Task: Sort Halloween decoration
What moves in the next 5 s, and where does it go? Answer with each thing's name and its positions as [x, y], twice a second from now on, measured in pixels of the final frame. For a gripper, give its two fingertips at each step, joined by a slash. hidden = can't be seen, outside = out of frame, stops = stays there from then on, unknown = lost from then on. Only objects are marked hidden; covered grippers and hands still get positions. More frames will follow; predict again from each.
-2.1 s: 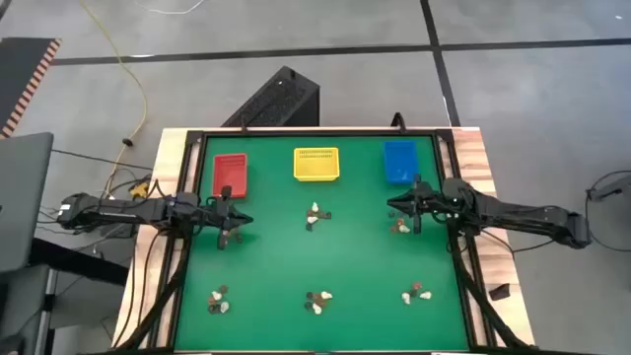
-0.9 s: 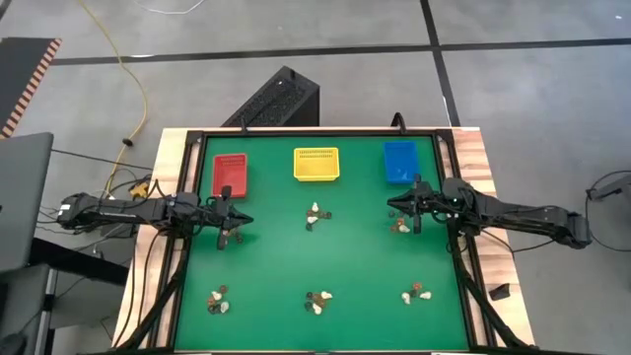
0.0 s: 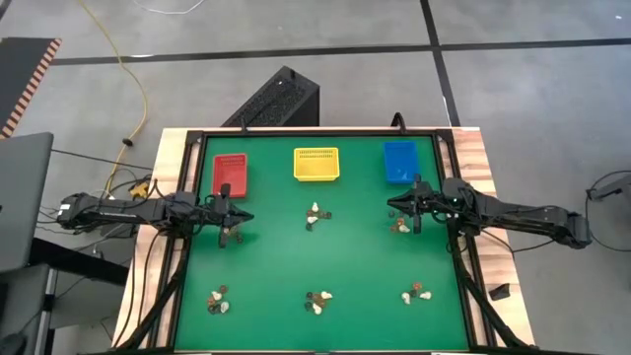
robot's left gripper: [254, 216]/[254, 216] [254, 198]/[254, 198] [274, 177]/[275, 181] [272, 170]/[275, 184] [268, 167]/[273, 181] [270, 171]/[274, 185] [271, 173]/[274, 188] [271, 174]/[274, 188] [270, 172]/[274, 186] [269, 166]/[273, 180] [268, 166]/[273, 180]
robot's right gripper: [386, 205]/[386, 203] [386, 193]/[386, 190] [367, 195]/[367, 192] [333, 214]/[334, 203] [327, 218]/[329, 206] [326, 219]/[328, 208] [327, 220]/[328, 213] [333, 211]/[334, 204] [387, 165]/[392, 160] [396, 159]/[406, 154] [378, 193]/[386, 187]

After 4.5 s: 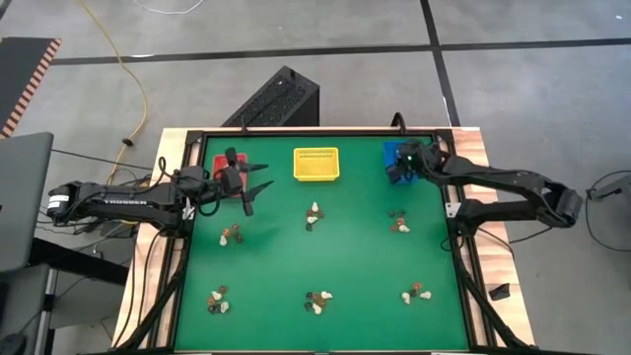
white ghost decoration: [404, 229] [404, 229] [404, 229] hidden hidden hidden hidden hidden [327, 199] [316, 179] [310, 167]
robot's left gripper: [269, 166]/[273, 180] [268, 166]/[273, 180] [269, 170]/[273, 184] [271, 174]/[274, 188] [272, 177]/[274, 191] stops
robot's right gripper: [396, 159]/[406, 154] [378, 193]/[386, 187] [390, 218]/[398, 215] [401, 230]/[408, 226] [400, 232]/[405, 225] [399, 231]/[406, 221] [397, 234]/[405, 224] [394, 233]/[397, 229] [337, 210]/[338, 207] [315, 164]/[317, 161] [320, 177]/[322, 171]

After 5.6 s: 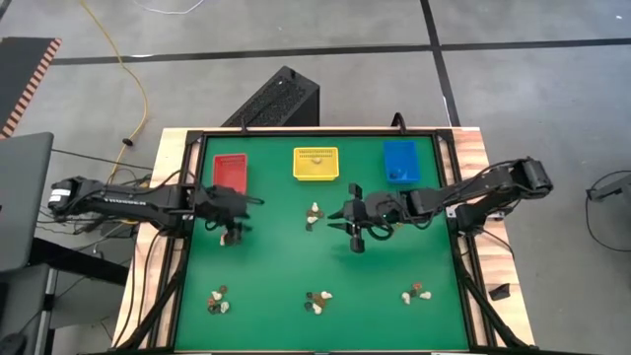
black decoration piece: [239, 239] hidden hidden hidden hidden [297, 232] [345, 209] [392, 182] [400, 169] [401, 159] [405, 154]
robot's left gripper: [251, 221]/[252, 232] [246, 236]/[244, 249] [244, 237]/[242, 250] [239, 239]/[238, 247] [240, 243]/[240, 247] [293, 236]/[292, 242] [352, 205]/[352, 211] [399, 178]/[399, 183] [403, 160]/[404, 164] [401, 159]/[403, 168] [333, 136]/[334, 147]
robot's right gripper: [328, 224]/[328, 217] [328, 221]/[328, 214] [327, 220]/[328, 213] [327, 220]/[328, 213] [327, 220]/[328, 213] [341, 216]/[341, 210] [360, 215]/[361, 207] [365, 222]/[366, 214] stops

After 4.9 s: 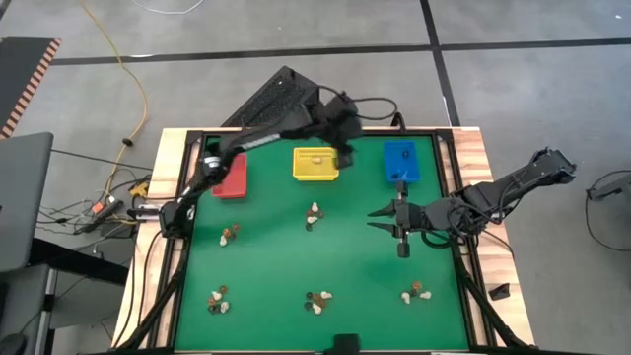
white ghost decoration: [326, 295] [326, 295] [326, 295] [326, 295] [326, 294] [325, 289] [323, 284] [313, 257] [313, 174] [324, 163] [326, 165]
robot's left gripper: [350, 139]/[351, 150] [280, 133]/[284, 144] [255, 174]/[258, 186] [273, 223]/[270, 236] [270, 219]/[270, 231] [270, 222]/[269, 234] [270, 222]/[269, 234] [270, 223]/[269, 234] [270, 222]/[268, 234] [270, 222]/[268, 234] [263, 230]/[262, 240]
robot's right gripper: [367, 222]/[367, 214] [353, 213]/[354, 205] [327, 253]/[325, 246] [327, 296]/[322, 281] [324, 298]/[323, 282] [323, 294]/[322, 278] [322, 289]/[321, 279] [311, 258]/[311, 253] [314, 174]/[315, 169] [319, 163]/[324, 156] [322, 190]/[324, 179]

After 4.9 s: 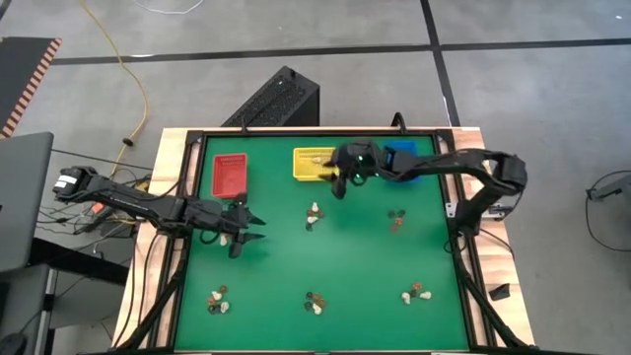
black decoration piece: [212, 310] [212, 310] [212, 310] hidden hidden hidden hidden hidden [340, 212] [371, 186] [395, 165]
robot's left gripper: [265, 226]/[265, 237] [243, 243]/[243, 252] [214, 289]/[211, 299] [212, 307]/[207, 316] [215, 306]/[210, 315] [214, 309]/[211, 314] [221, 300]/[219, 305] [289, 263]/[288, 268] [359, 206]/[358, 211] [401, 171]/[402, 175] [398, 161]/[400, 168]
robot's right gripper: [319, 178]/[323, 168] [329, 235]/[329, 221] [334, 254]/[332, 240] [331, 245]/[330, 231] [330, 244]/[330, 230] [330, 244]/[330, 230] [330, 244]/[330, 230] [338, 240]/[338, 227] [361, 233]/[362, 219] [369, 227]/[372, 213] [369, 226]/[372, 212]

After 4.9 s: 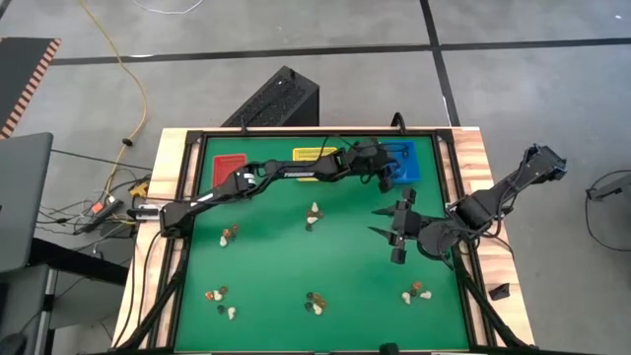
orange pumpkin decoration: hidden hidden hidden hidden hidden hidden hidden hidden hidden [335, 205] [307, 197]
robot's left gripper: [398, 162]/[400, 167] [385, 156]/[387, 167] [315, 141]/[317, 153] [273, 163]/[275, 176] [273, 223]/[273, 237] [252, 209]/[255, 220] [248, 215]/[249, 226] stops
robot's right gripper: [369, 227]/[372, 213] [372, 216]/[377, 202] [372, 210]/[379, 198] [374, 227]/[382, 218] [398, 221]/[409, 217] [399, 220]/[410, 218] [392, 217]/[403, 215] [391, 216]/[401, 214] [392, 218]/[398, 217] [356, 211]/[362, 207] [302, 190]/[306, 184]

